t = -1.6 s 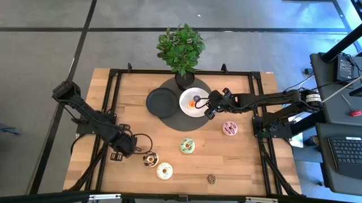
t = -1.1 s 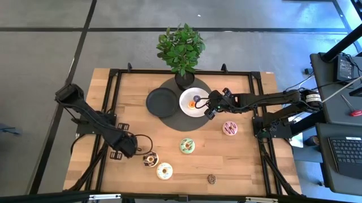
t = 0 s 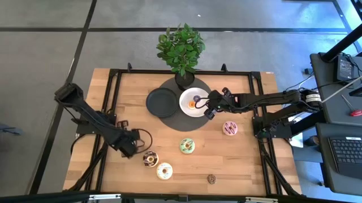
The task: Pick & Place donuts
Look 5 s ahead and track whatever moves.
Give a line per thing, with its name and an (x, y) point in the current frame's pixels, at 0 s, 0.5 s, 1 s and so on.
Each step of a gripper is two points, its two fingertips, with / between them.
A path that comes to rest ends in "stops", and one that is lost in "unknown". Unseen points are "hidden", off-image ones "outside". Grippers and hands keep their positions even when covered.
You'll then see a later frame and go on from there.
small chocolate donut: hidden hidden (165, 108) (165, 107) (166, 108) (166, 108) (166, 109) (172, 107) (187, 106) (197, 106) (199, 107)
robot's left gripper: (131, 138)/(131, 138) (155, 111)/(156, 111) (164, 107)/(164, 107) (164, 106)/(164, 106) (165, 106)/(165, 107) (165, 107)/(166, 107) (165, 106)/(166, 108) (162, 108)/(166, 112) (164, 115)/(167, 120) stops
robot's right gripper: (207, 103)/(210, 99) (190, 104)/(193, 99) (174, 112)/(175, 107) (168, 114)/(170, 108) (168, 114)/(170, 108) (169, 112)/(169, 110) (169, 111)/(169, 111) (172, 109)/(172, 109) (195, 107)/(195, 106) (201, 108)/(201, 107) (203, 107)/(203, 107)

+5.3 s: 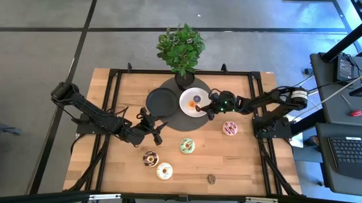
robot's right gripper: (201, 109)/(201, 109) (201, 108)/(201, 108) (201, 106)/(202, 105) (204, 105)/(205, 103) (204, 105)/(206, 103) (203, 106)/(204, 104) (204, 110)/(206, 108) stops

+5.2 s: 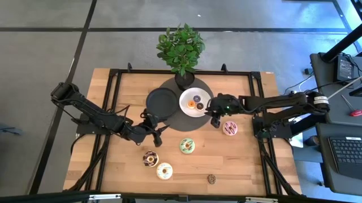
large chocolate drizzled donut: (150, 159) (150, 159) (150, 159) (150, 160) (151, 159) (155, 145) (163, 121) (160, 95) stops
robot's left gripper: (167, 120)/(170, 125) (164, 137)/(164, 143) (159, 145)/(158, 151) (154, 151)/(154, 158) (152, 152)/(152, 158) (151, 156)/(150, 159) (162, 125)/(162, 126) (157, 94)/(157, 95) (159, 92)/(160, 93) stops

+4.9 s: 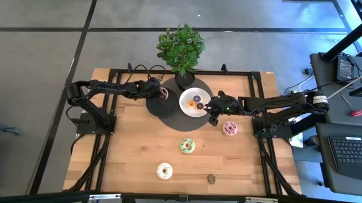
white sprinkled donut: (165, 171) (165, 171) (165, 171) (165, 171) (165, 171) (165, 171) (164, 170) (163, 170) (161, 154) (158, 112) (158, 109)
robot's left gripper: (157, 91)/(160, 94) (155, 89)/(160, 92) (164, 109)/(166, 114) (164, 151)/(162, 157) (166, 163)/(163, 170) (166, 163)/(164, 170) (166, 162)/(164, 169) (165, 165)/(164, 168) (161, 158)/(161, 158) (154, 108)/(154, 108) (156, 103)/(156, 103)

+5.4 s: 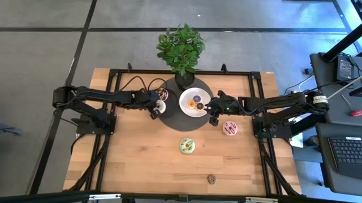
robot's left gripper: (156, 104)/(157, 104) (155, 103)/(155, 103) (155, 102)/(155, 102) (155, 104)/(155, 105) (155, 103)/(156, 104) (158, 99)/(161, 103) (178, 126)/(178, 133) (186, 136)/(186, 142) (185, 138)/(185, 144) (185, 138)/(185, 144) (185, 139)/(185, 140)

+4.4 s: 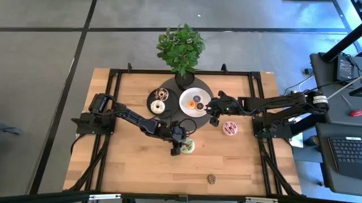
green drizzled donut: (187, 146) (187, 144) (176, 119) (173, 101) stops
robot's left gripper: (185, 138)/(186, 144) (185, 139)/(185, 141) (174, 115)/(174, 115) (169, 99)/(169, 99) (169, 101)/(169, 102) (168, 100)/(169, 102) (166, 98)/(169, 101) (170, 102)/(172, 106) (172, 110)/(173, 115) (172, 115)/(173, 119) (172, 120)/(173, 124)
robot's right gripper: (205, 110)/(206, 106) (205, 110)/(206, 106) (205, 110)/(206, 106) (205, 109)/(206, 106) (205, 110)/(206, 106) (205, 110)/(206, 106) (205, 109)/(206, 106) (203, 123)/(203, 119) (208, 158)/(207, 154) (214, 174)/(212, 170) (211, 180)/(209, 176)

